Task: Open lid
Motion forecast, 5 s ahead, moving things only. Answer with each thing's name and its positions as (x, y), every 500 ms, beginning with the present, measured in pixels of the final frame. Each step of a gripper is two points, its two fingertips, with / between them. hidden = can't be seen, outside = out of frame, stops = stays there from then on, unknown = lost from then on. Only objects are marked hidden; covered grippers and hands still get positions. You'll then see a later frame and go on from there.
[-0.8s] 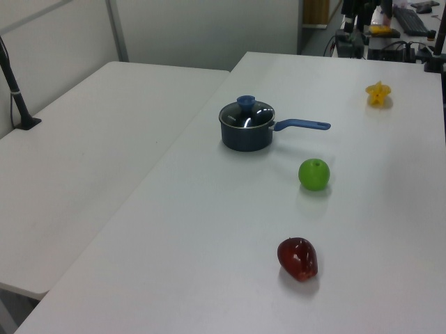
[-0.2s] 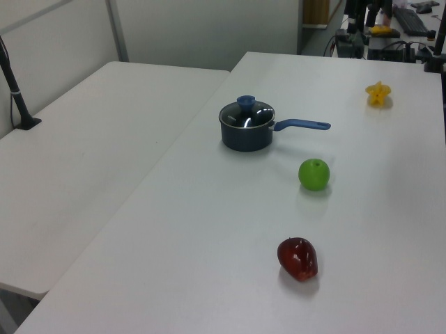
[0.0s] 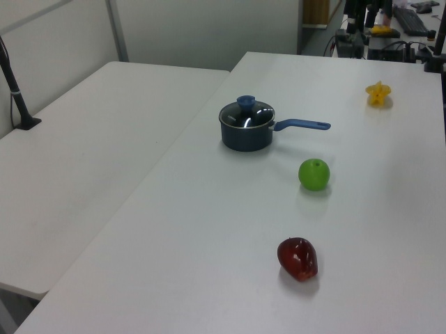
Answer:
glass lid with blue knob: (247, 113) (247, 113) (247, 113) (247, 113) (247, 113) (247, 113) (247, 113) (247, 113) (247, 113) (247, 113) (246, 102)
gripper: (368, 27)/(351, 33) (367, 29)/(350, 35) (348, 37)/(325, 41) (307, 65)/(280, 67) (283, 79)/(255, 80) (272, 84)/(244, 83) (262, 89)/(234, 87) (260, 97)/(232, 96) (259, 103)/(232, 102) (255, 104)/(235, 104) (253, 96)/(235, 96)

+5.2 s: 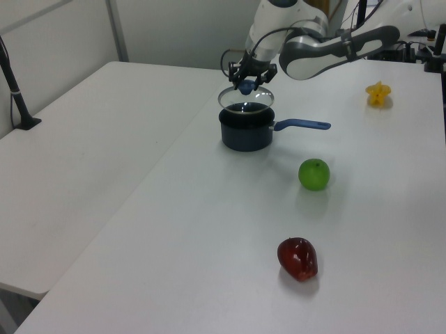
glass lid with blue knob: (246, 98) (260, 78) (287, 75) (295, 85) (295, 98) stops
gripper: (253, 88)/(235, 87) (267, 68)/(250, 66) (293, 66)/(277, 65) (301, 77)/(286, 76) (302, 90)/(286, 90) (302, 91)/(286, 90) (304, 86)/(285, 85) (308, 65)/(282, 64) (320, 57)/(293, 63) (335, 53)/(315, 64) (349, 46)/(335, 55)

